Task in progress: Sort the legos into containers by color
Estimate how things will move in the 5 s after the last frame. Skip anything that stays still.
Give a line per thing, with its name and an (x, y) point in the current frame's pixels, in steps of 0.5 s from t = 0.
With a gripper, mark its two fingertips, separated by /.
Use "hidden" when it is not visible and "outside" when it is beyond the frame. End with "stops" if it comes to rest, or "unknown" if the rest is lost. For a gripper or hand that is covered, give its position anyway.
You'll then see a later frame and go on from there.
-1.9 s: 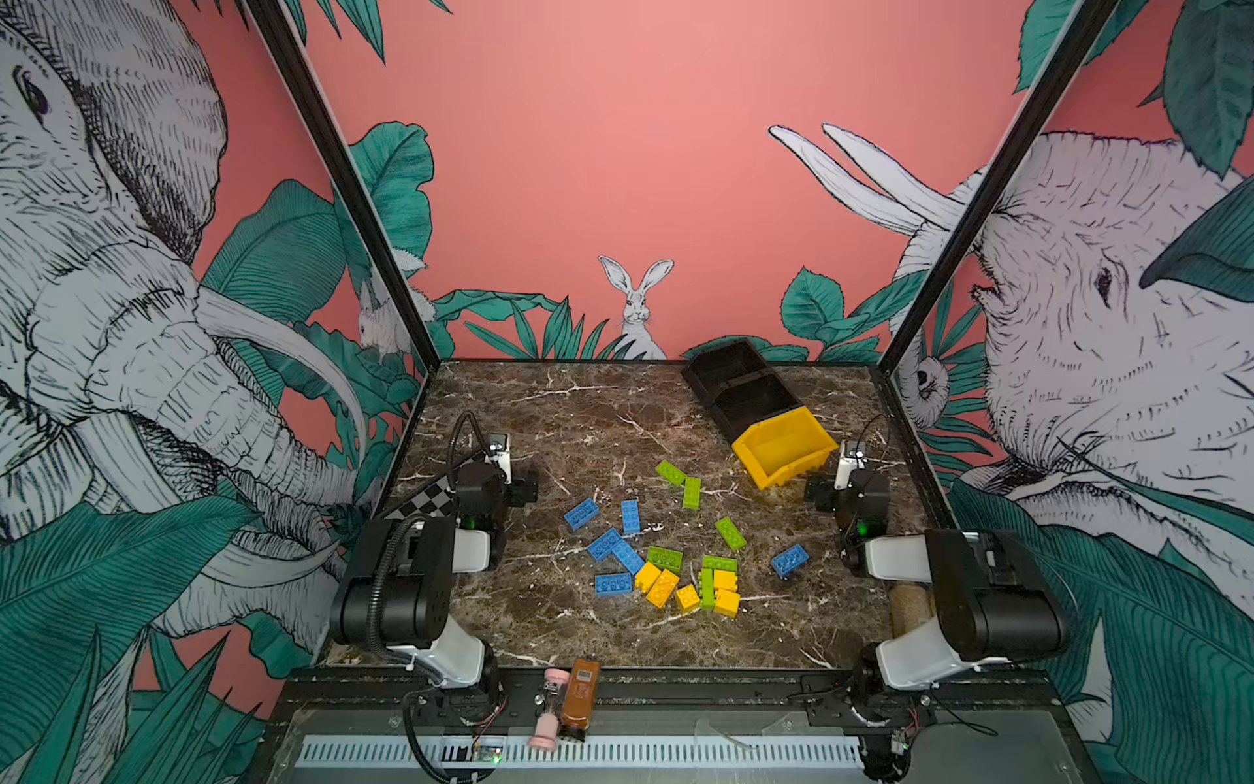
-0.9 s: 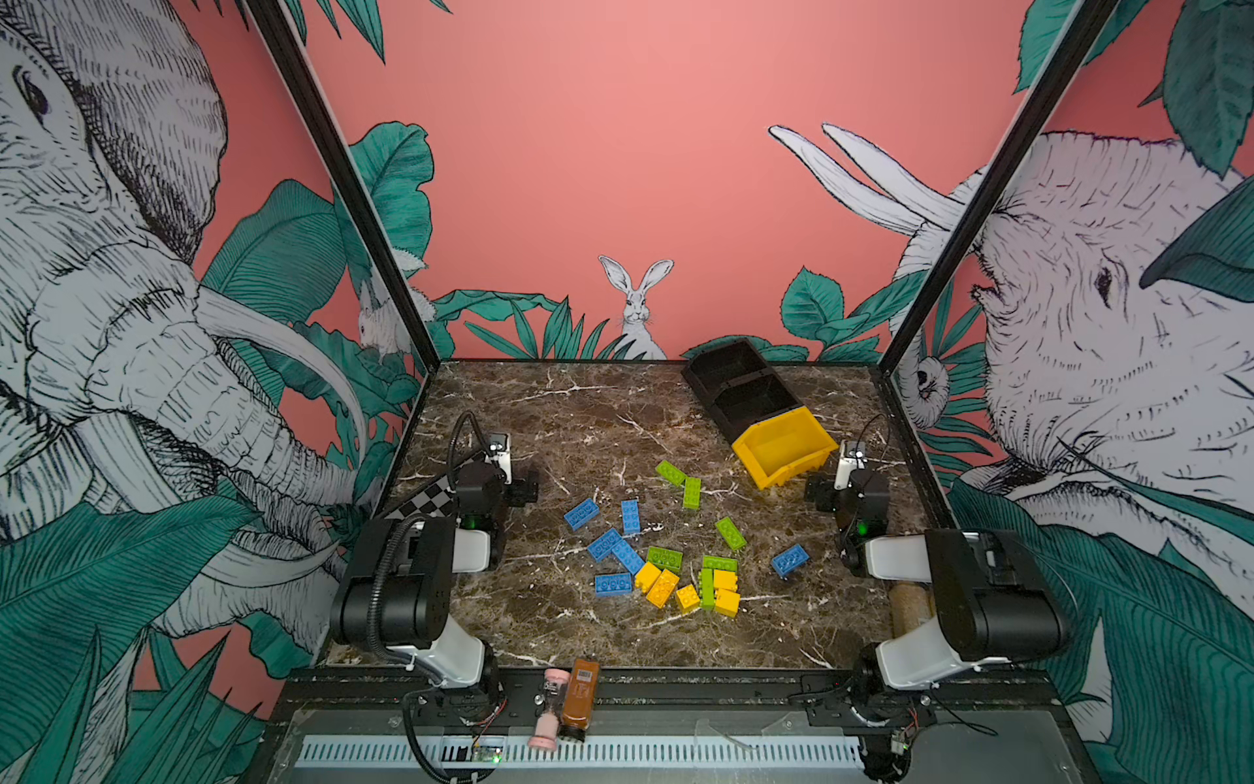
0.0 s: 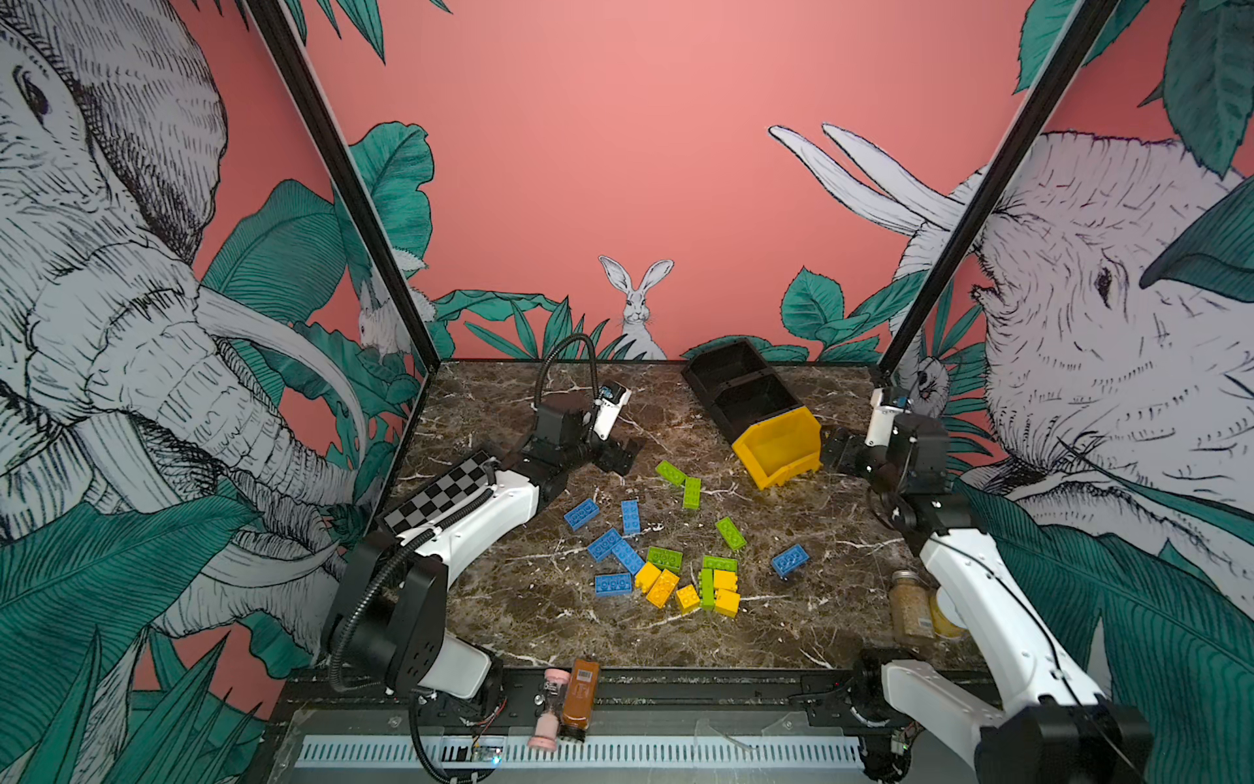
black bin: (725, 368) (725, 368) (725, 368) (700, 374) (667, 395) (644, 413) stops
black bin: (752, 406) (750, 408) (750, 408) (736, 406) (714, 409) (697, 413) stops
yellow bin: (780, 447) (778, 449) (778, 449) (777, 440) (766, 425) (754, 415) stops
robot's left gripper: (605, 413)/(642, 439) (551, 453)/(597, 476) (525, 471)/(575, 488) (527, 472)/(576, 488) (529, 473)/(578, 489) (530, 476)/(579, 491) (534, 472)/(582, 484) (548, 466)/(593, 479) (538, 475)/(585, 487) stops
robot's right gripper: (821, 429)/(860, 438) (753, 436)/(789, 445) (743, 420)/(776, 430) (741, 414)/(764, 419) (734, 418)/(742, 419) (714, 427)/(729, 427) (713, 433)/(740, 432) (674, 495)/(701, 491) (676, 498)/(695, 495) (694, 492)/(706, 490) (750, 421)/(762, 420)

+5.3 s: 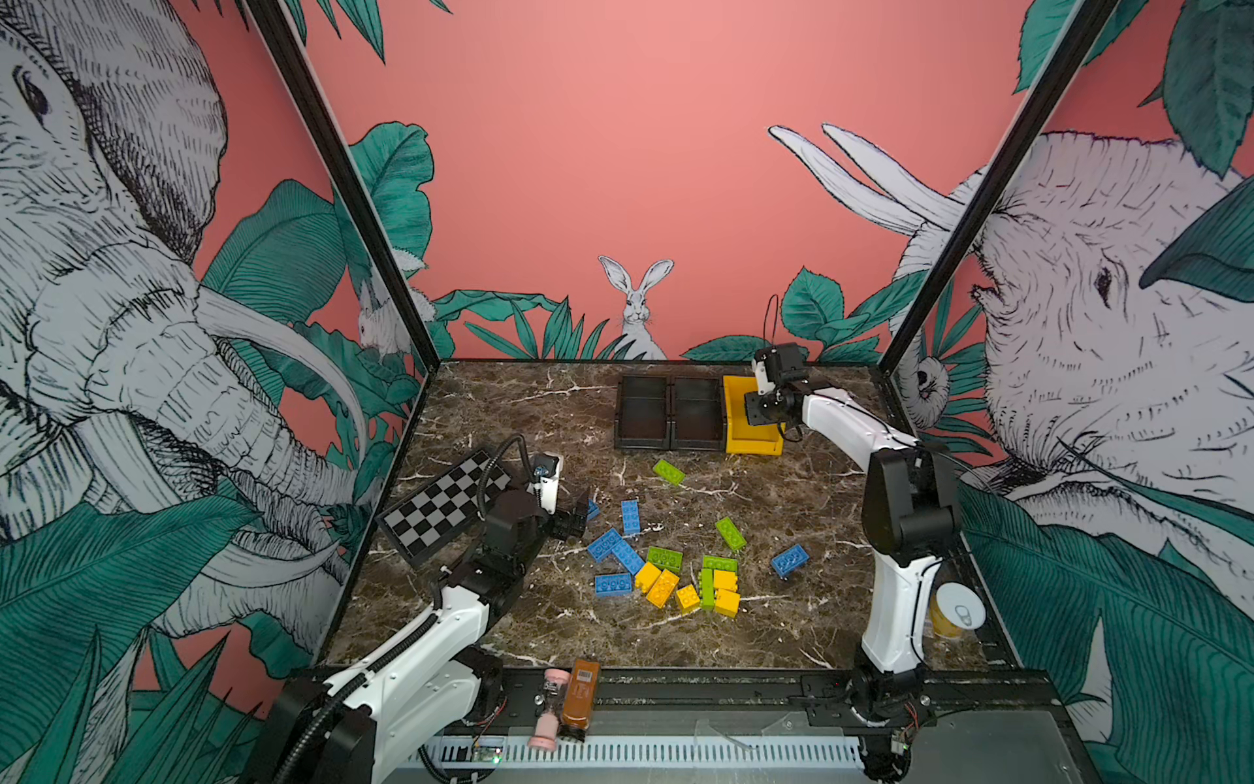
green lego brick: (670, 472) (670, 472) (670, 472) (670, 472) (670, 472) (672, 471) (692, 457) (732, 422) (754, 402) (752, 410) (750, 412)
robot's right gripper: (749, 410)/(760, 410) (738, 406)/(760, 404) (694, 454)/(715, 444) (668, 480)/(688, 468) (661, 478)/(680, 467) (665, 477)/(675, 471) (678, 482)/(686, 476) (743, 414)/(752, 413) (746, 398)/(755, 397) (745, 412)/(767, 411) (719, 500)/(742, 492)

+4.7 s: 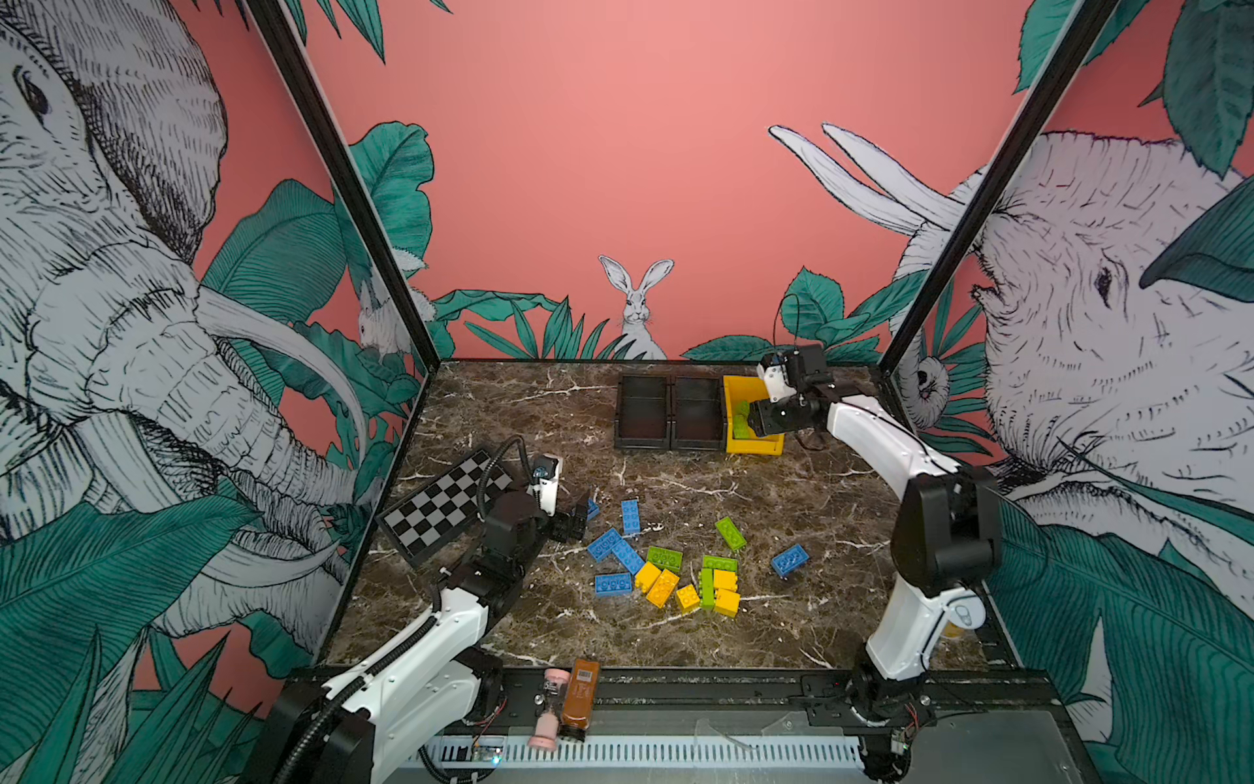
green lego brick: (731, 533) (731, 533) (731, 533) (732, 534) (735, 534) (737, 490) (752, 417) stops
robot's right gripper: (747, 422)/(770, 419) (715, 519)/(738, 510) (709, 533)/(732, 524) (712, 534)/(729, 527) (718, 533)/(731, 528) (723, 483)/(735, 478) (749, 401)/(760, 399) (737, 397)/(757, 394) (758, 423)/(785, 424) (778, 535)/(809, 540) (773, 561)/(805, 569)

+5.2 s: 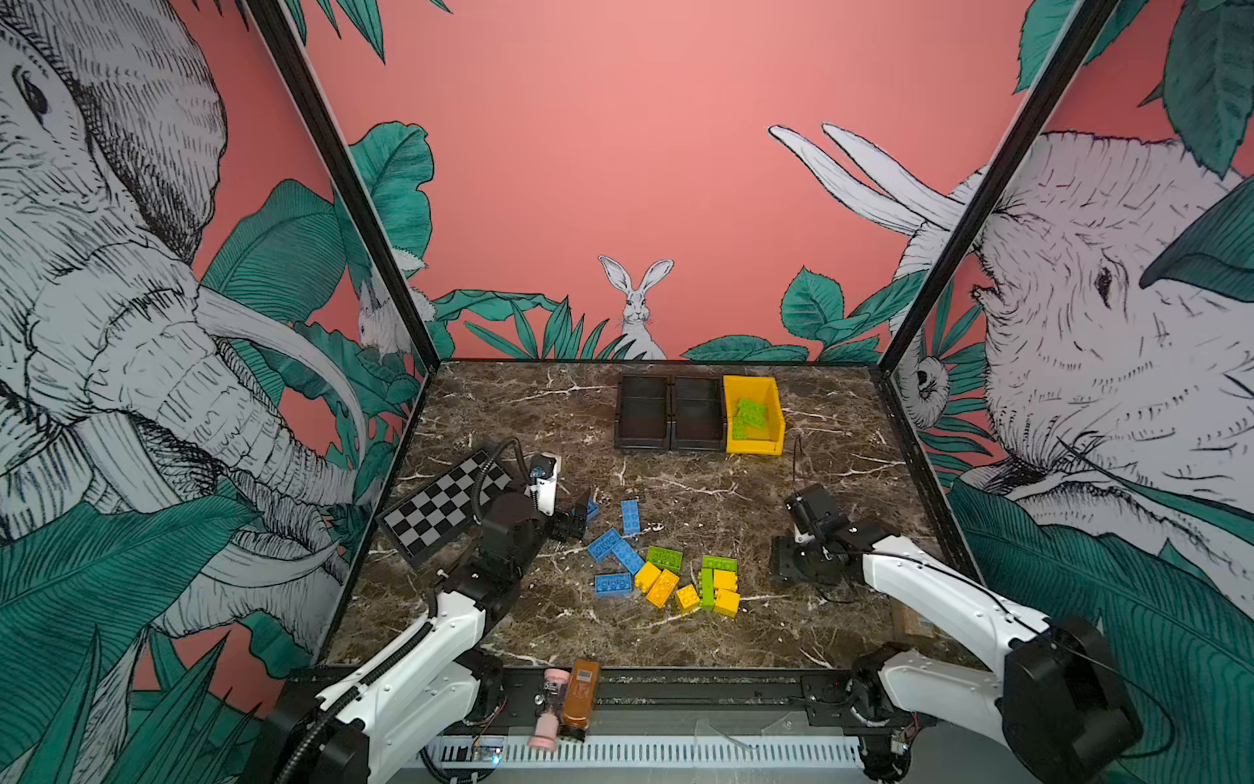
robot's right gripper: (768, 563)/(800, 571) (761, 559)/(789, 565) (754, 546)/(767, 548) (701, 460)/(712, 461) (639, 402)/(650, 402) (631, 396)/(651, 395) (634, 453)/(658, 448) (618, 512)/(642, 504) (613, 521)/(637, 513) (617, 518)/(632, 513) (632, 493)/(644, 490)

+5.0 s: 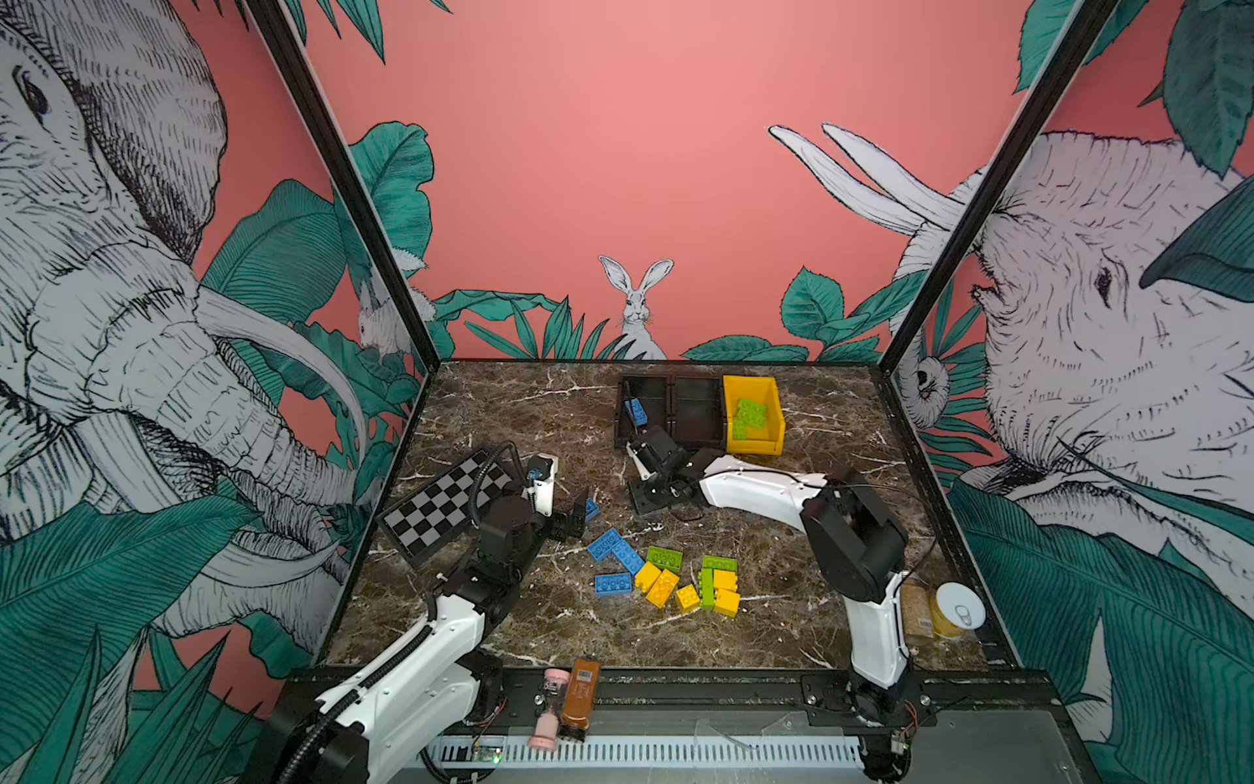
robot's left gripper: (540, 475)/(586, 488) (540, 475)/(586, 488) (539, 474)/(586, 488) (540, 475)/(586, 488) (516, 474)/(565, 479) (490, 485)/(534, 476) (480, 490)/(521, 476) stops
robot's right gripper: (630, 497)/(642, 494) (641, 404)/(653, 403) (639, 407)/(650, 406) (634, 403)/(653, 401) (627, 432)/(655, 423) (586, 515)/(615, 496) (568, 524)/(600, 502) (559, 524)/(592, 501) (558, 527)/(589, 505) (563, 522)/(588, 504) (576, 510)/(597, 495)

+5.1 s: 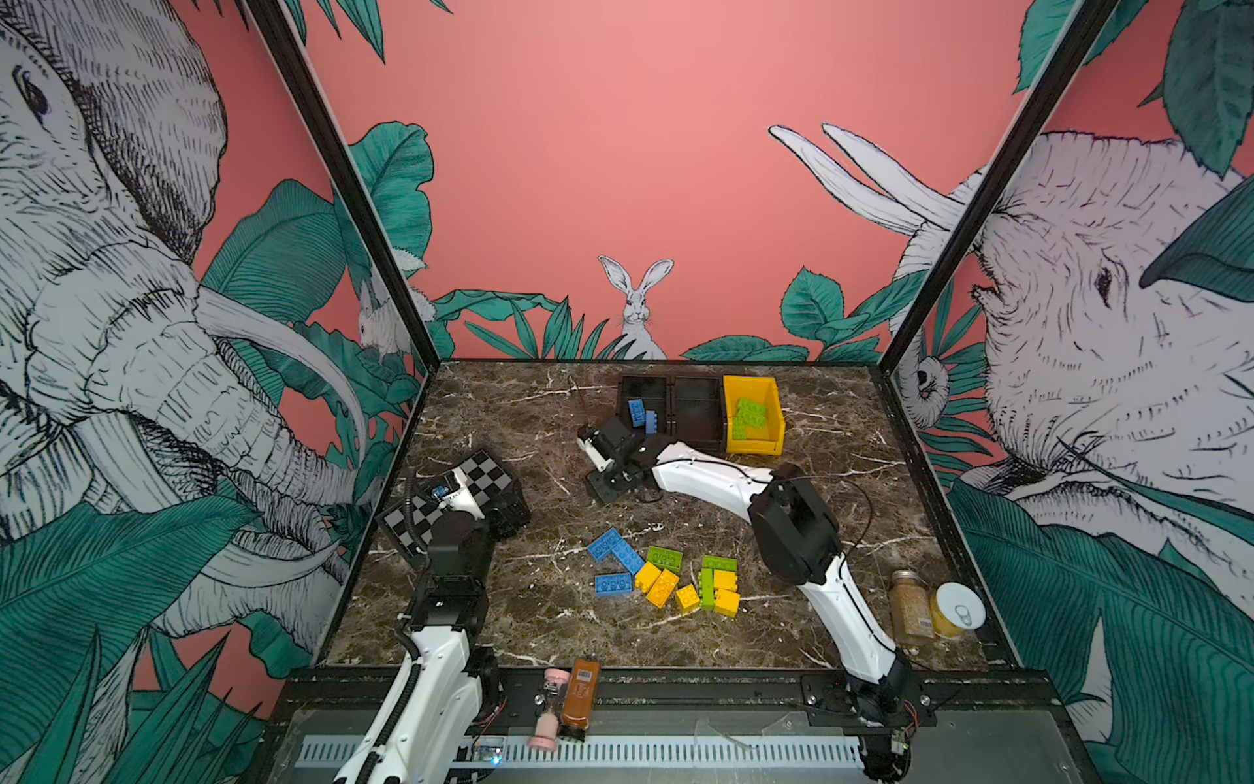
robot's left gripper: (474, 495)/(516, 480) (475, 495)/(517, 480) (476, 495)/(518, 480) (479, 494)/(521, 481) (515, 485)/(554, 484) (540, 479)/(580, 488) stops
robot's right gripper: (588, 488)/(610, 475) (620, 387)/(644, 380) (625, 396)/(649, 390) (633, 410)/(661, 402) (713, 508)/(733, 504) (719, 579)/(738, 576) (709, 585)/(731, 581) (729, 567)/(757, 564) (725, 558)/(759, 551) (716, 571)/(745, 565) (721, 562)/(739, 559)

